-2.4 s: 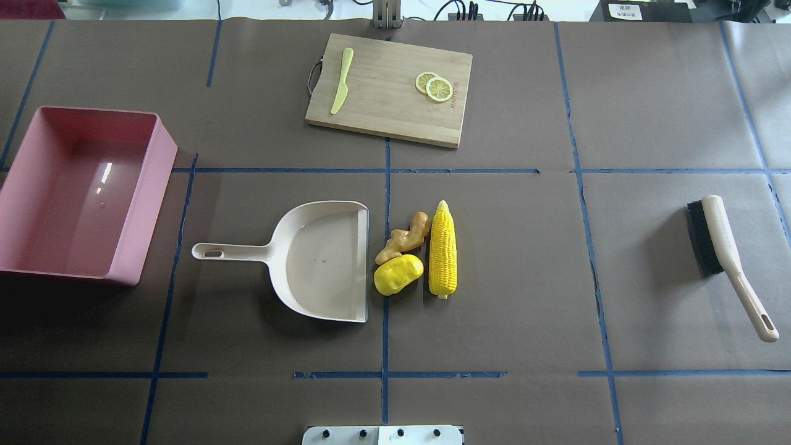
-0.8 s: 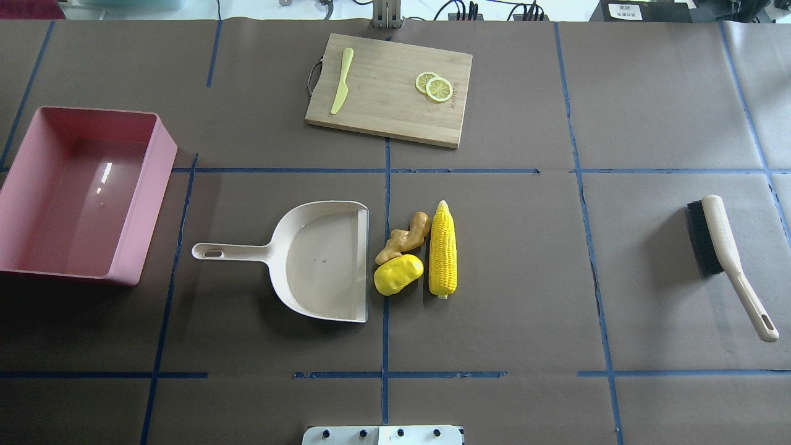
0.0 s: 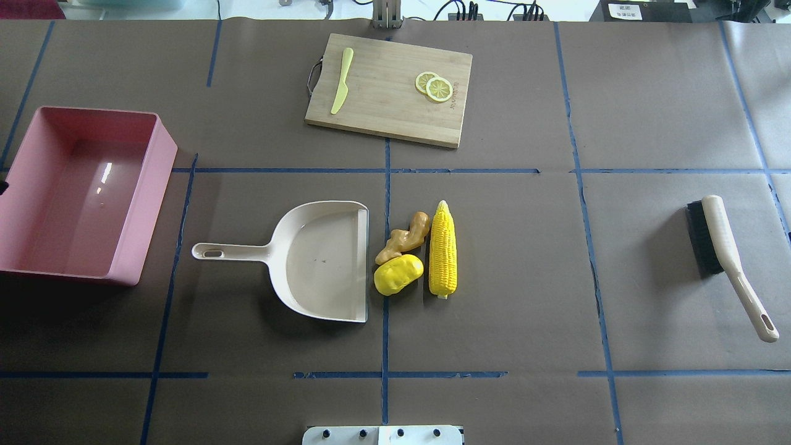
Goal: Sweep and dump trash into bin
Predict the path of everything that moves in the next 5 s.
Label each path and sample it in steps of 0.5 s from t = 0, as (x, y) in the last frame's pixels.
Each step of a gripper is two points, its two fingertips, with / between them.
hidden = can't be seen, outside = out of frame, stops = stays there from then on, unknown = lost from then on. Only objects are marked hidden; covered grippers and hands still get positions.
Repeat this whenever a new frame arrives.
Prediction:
beige brush with black bristles: (727, 257) (727, 257) (727, 257) (727, 257) (712, 255) (697, 253) (678, 251) (639, 252) (608, 257) (574, 255) (548, 263)
robot's left gripper: outside/(1, 190) (91, 170)/(107, 208) (162, 187)/(171, 229) (191, 195)/(201, 240) (205, 212)/(212, 257) (221, 225)/(223, 272) (234, 221)/(226, 269) (241, 229)/(232, 276) (247, 236)/(237, 282) (246, 238)/(237, 279) (241, 246)/(236, 272)
robot's right gripper: outside (757, 256)/outside (735, 285)/(779, 286) (724, 299)/(769, 299) (724, 309)/(764, 308) (724, 305)/(738, 304) (694, 307)/(707, 305) (652, 307)/(665, 305) (620, 313)/(633, 311) (582, 312)/(595, 311) (555, 318)/(569, 318)

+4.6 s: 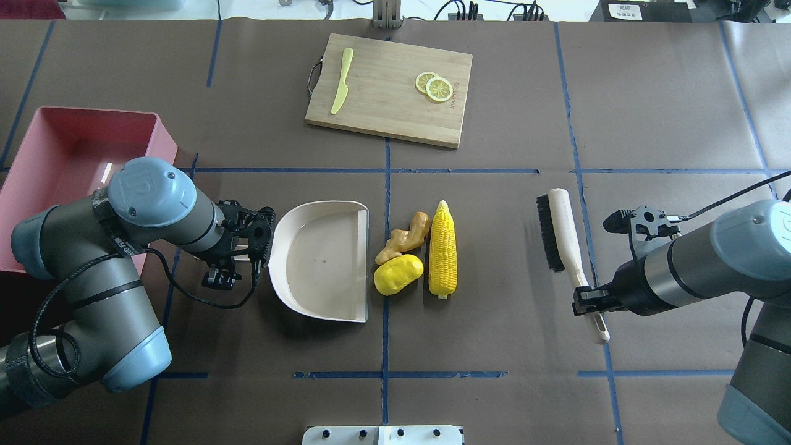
beige dustpan: (309, 260) (310, 260) (311, 260) (311, 261) (322, 258) (329, 256) (342, 257) (357, 258) (362, 257) (369, 253) (373, 250)
beige brush with black bristles: (566, 255) (544, 266) (521, 277) (498, 288) (491, 297) (471, 297) (450, 294) (431, 294) (421, 294) (422, 288) (452, 263)
yellow corn cob: (442, 251) (442, 251) (442, 251) (442, 251) (442, 251) (438, 251) (420, 252) (402, 256) (393, 256) (393, 252) (400, 247)
brown ginger root: (404, 239) (404, 239) (404, 239) (404, 239) (404, 239) (402, 238) (390, 234) (362, 231) (360, 236) (362, 237) (367, 234)
yellow potato: (398, 274) (398, 274) (398, 274) (398, 274) (398, 274) (397, 276) (390, 282) (374, 286) (363, 286) (366, 278) (372, 275)
robot's left gripper: (245, 238)/(237, 278) (240, 247)/(235, 271) (238, 252)/(235, 268) (240, 249)/(237, 265) (251, 245)/(248, 261) (257, 243)/(255, 259) (268, 246)/(266, 262) (281, 250)/(280, 266) (286, 252)/(285, 268) (296, 250)/(295, 266) (302, 250)/(302, 266)
robot's right gripper: (574, 310)/(587, 309) (551, 323)/(564, 322) (520, 335)/(534, 335) (498, 343)/(513, 343) (492, 351)/(507, 350) (470, 347)/(484, 346) (447, 343)/(462, 342) (428, 343)/(442, 342) (416, 343)/(431, 342) (416, 341)/(432, 340) (443, 323)/(460, 323)

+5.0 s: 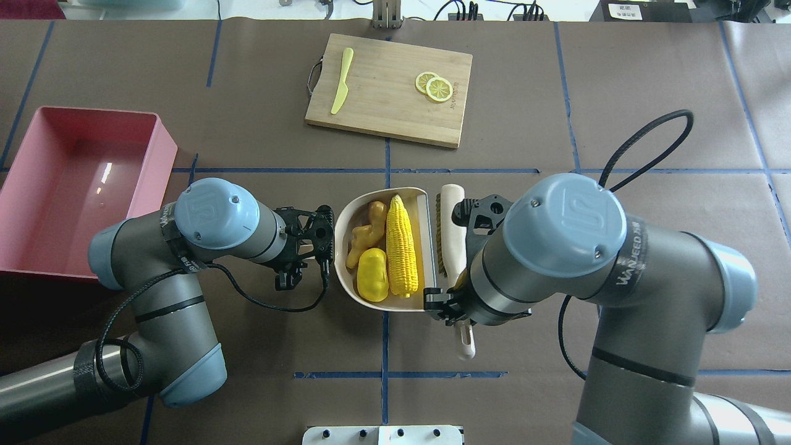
beige dustpan: (373, 250) (373, 229) (272, 191) (157, 151) (75, 130) (49, 139) (23, 149) (7, 152) (12, 140) (32, 157) (122, 182)
beige brush with black bristles: (454, 262) (518, 222) (585, 202) (652, 184) (697, 175) (704, 180) (712, 184) (716, 188) stops
yellow corn cob: (400, 247) (399, 226) (298, 191) (184, 154) (109, 139) (104, 159) (98, 180) (102, 194) (130, 193) (132, 193) hidden
brown ginger root: (367, 234) (364, 213) (258, 178) (138, 142) (55, 123) (38, 136) (20, 148) (30, 160) (106, 171) (114, 172) hidden
yellow potato: (372, 274) (371, 255) (268, 221) (152, 185) (71, 166) (48, 178) (26, 190) (29, 211) (92, 257) (99, 262) (99, 262)
robot's left gripper: (303, 249)/(303, 266) (301, 233)/(302, 250) (228, 199)/(231, 216) (90, 167)/(96, 184) outside outside outside outside outside outside outside
robot's right gripper: (445, 321)/(462, 321) (506, 282)/(523, 284) (586, 255)/(603, 255) (666, 236)/(684, 235) (717, 240)/(735, 237) (736, 244)/(755, 242) (735, 247)/(754, 244) (732, 250)/(751, 247) stops

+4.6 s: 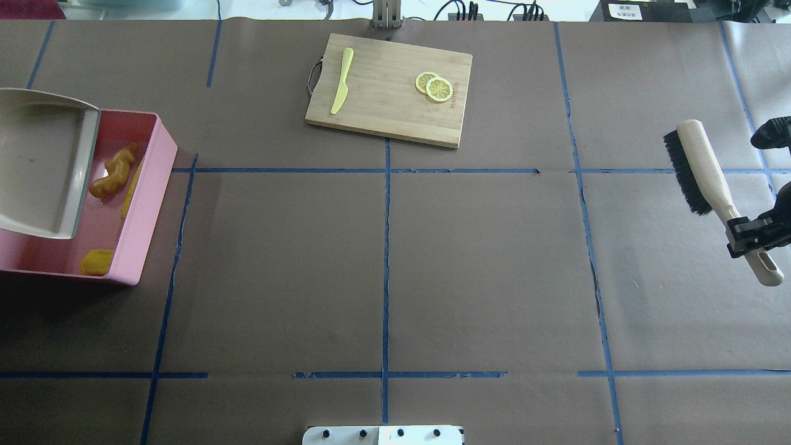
beige dustpan: (37, 162) (145, 187) (250, 213) (285, 239) (308, 256) (312, 258) stops
beige brush with black bristles: (714, 190) (714, 190) (714, 191) (717, 193) (721, 197) (725, 203) (730, 209) (735, 221) (740, 231) (743, 238) (740, 244)
robot's left gripper: outside (24, 140)/(23, 159) (168, 199)/(163, 216) (223, 231)/(218, 247) (239, 243)/(236, 259) (244, 245)/(241, 261) (250, 231)/(244, 263) (219, 188)/(217, 236) (120, 162)/(127, 209) (60, 151)/(67, 198) (38, 145)/(47, 191)
robot's right gripper: (730, 252)/(748, 249) (730, 251)/(748, 249) (730, 251)/(748, 249) (731, 252)/(749, 250) (735, 256)/(753, 254) (738, 259)/(757, 257) (743, 267)/(760, 266) (750, 276)/(766, 275) (757, 284)/(772, 283) (758, 292)/(772, 290) (753, 297)/(767, 296)

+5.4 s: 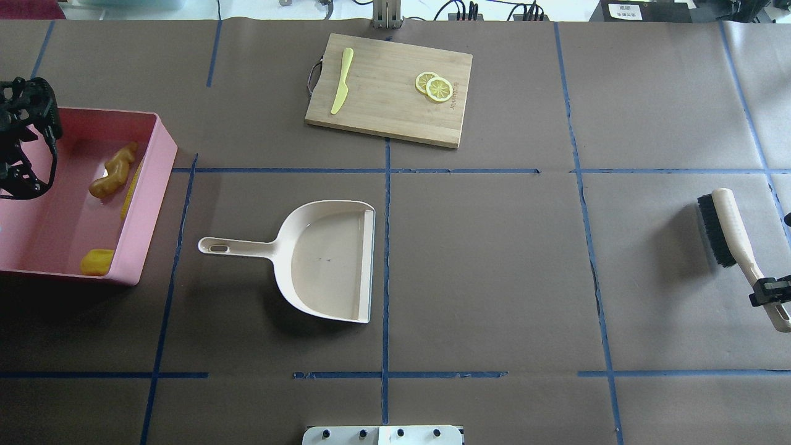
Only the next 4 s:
robot's left gripper: (33, 143)/(42, 189) (25, 141)/(36, 186) outside outside outside outside outside outside outside
robot's right gripper: (750, 300)/(764, 299) (745, 301)/(768, 300) (744, 282)/outside (784, 260)/outside outside outside outside outside outside

